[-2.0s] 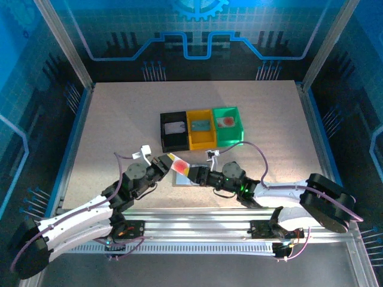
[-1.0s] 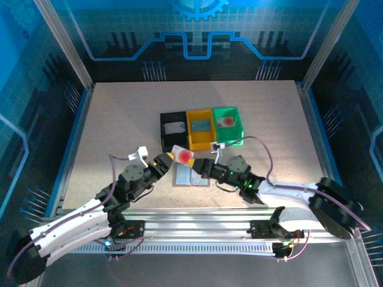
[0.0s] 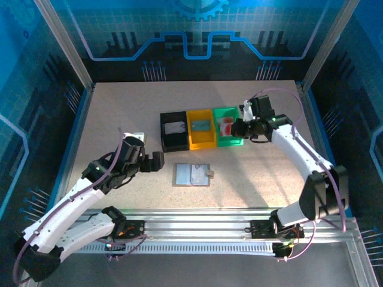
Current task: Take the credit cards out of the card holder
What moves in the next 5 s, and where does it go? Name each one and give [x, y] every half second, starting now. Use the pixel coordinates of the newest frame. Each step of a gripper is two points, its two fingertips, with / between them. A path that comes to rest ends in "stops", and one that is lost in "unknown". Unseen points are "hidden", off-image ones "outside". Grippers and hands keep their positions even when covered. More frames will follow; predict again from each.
white card with red circles: [228, 129] [227, 118] [226, 118] [226, 118] [226, 119] stops
robot's left gripper: [137, 156]/[159, 157] [131, 156]/[154, 157] [131, 156]/[154, 157] [131, 156]/[154, 158] [131, 156]/[154, 158] [131, 156]/[154, 158] [131, 156]/[154, 158] [131, 156]/[154, 158] [143, 160]/[163, 161] [170, 172]/[187, 170] [183, 172]/[196, 169]
robot's right gripper: [232, 132]/[232, 132] [231, 117]/[231, 117] [229, 117]/[229, 117] [227, 117]/[227, 117] [226, 118]/[226, 118] [227, 117]/[227, 117] [228, 118]/[229, 118] [228, 113]/[232, 113] [211, 131]/[215, 130] [219, 154]/[223, 154] [227, 152]/[231, 152]

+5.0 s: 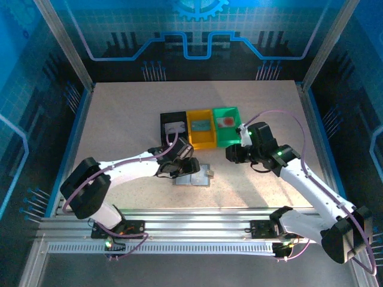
robot's left gripper: [184, 172]/[196, 169] [191, 175]/[191, 175] [187, 176]/[189, 175] [189, 174]/[191, 173] [190, 172]/[192, 172] [191, 171]/[194, 170] [191, 172]/[194, 171] [188, 172]/[192, 171] stops
robot's right gripper: [227, 152]/[231, 152] [228, 152]/[233, 152] [226, 158]/[230, 157] [215, 168]/[216, 168] [207, 171]/[207, 171] stops

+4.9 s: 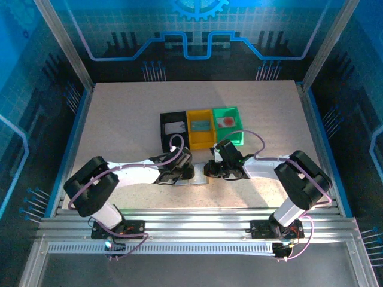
white patterned card: [196, 173] [191, 171] [186, 168] [181, 165] [174, 165] [168, 165] [162, 165] stops
robot's left gripper: [187, 172]/[191, 172] [187, 172]/[189, 172] [184, 170]/[184, 169] [177, 162]/[177, 162] [175, 162]/[175, 162] [167, 161]/[167, 161] [156, 164]/[156, 164] stops
robot's right gripper: [205, 172]/[205, 172] [204, 172]/[204, 172] [204, 172]/[204, 172] [204, 172]/[204, 172] [202, 168]/[208, 168] [196, 174]/[200, 174] [183, 171]/[190, 171] [178, 172]/[186, 172] [183, 172]/[187, 172] [179, 173]/[185, 173] [177, 177]/[183, 177]

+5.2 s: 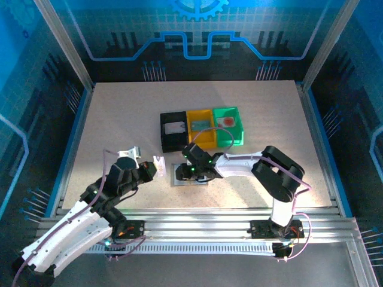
white patterned card: [159, 166] [164, 167] [167, 168] [168, 167] [169, 167] [169, 166] [170, 164] [172, 163] [179, 153] [185, 144] [184, 144]
robot's left gripper: [154, 165]/[154, 165] [159, 166]/[159, 166] [162, 166]/[162, 166] [163, 165]/[163, 165] [163, 165]/[163, 165] [163, 164]/[163, 164] [163, 164]/[163, 164] [162, 166]/[164, 165] [163, 168]/[169, 164] [181, 162]/[184, 159] [182, 154]/[183, 153]
robot's right gripper: [179, 176]/[184, 176] [175, 167]/[181, 167] [173, 170]/[178, 169] [171, 167]/[175, 166] [174, 167]/[175, 167] [174, 166]/[175, 166] [174, 163]/[174, 163] [177, 162]/[177, 162] [191, 146]/[191, 146] [190, 143]/[190, 143] [189, 144]/[189, 144]

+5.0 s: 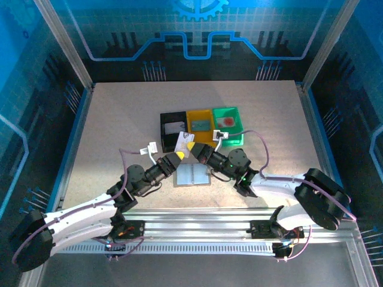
white patterned card: [184, 144] [184, 144] [182, 144] [181, 146] [185, 158] [186, 163] [188, 166] [188, 159] [184, 131] [175, 126] [175, 126]
robot's left gripper: [182, 155]/[183, 153] [182, 153]/[182, 153] [181, 153]/[181, 153] [179, 154]/[179, 154] [179, 166]/[179, 166] [182, 173]/[182, 173] [181, 173]/[181, 173] [170, 164]/[178, 165] [130, 148]/[151, 149] [121, 152]/[144, 150] [121, 152]/[144, 150]
robot's right gripper: [189, 144]/[189, 144] [189, 144]/[189, 144] [187, 147]/[188, 148] [195, 146]/[198, 148] [197, 148]/[199, 146] [196, 159]/[197, 157] [194, 165]/[195, 164] [196, 160]/[196, 160] [187, 131]/[187, 131] [176, 125]/[176, 125] [173, 125]/[173, 125]

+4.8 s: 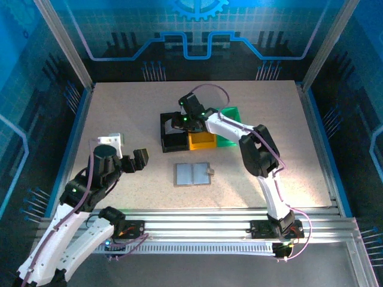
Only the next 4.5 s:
robot's right gripper: [173, 124]/[173, 124] [172, 125]/[172, 125] [171, 124]/[171, 124] [170, 124]/[171, 124] [170, 124]/[172, 124] [169, 123]/[174, 124] [169, 120]/[177, 122] [171, 115]/[180, 116] [174, 87]/[195, 85] [195, 142]/[216, 134]

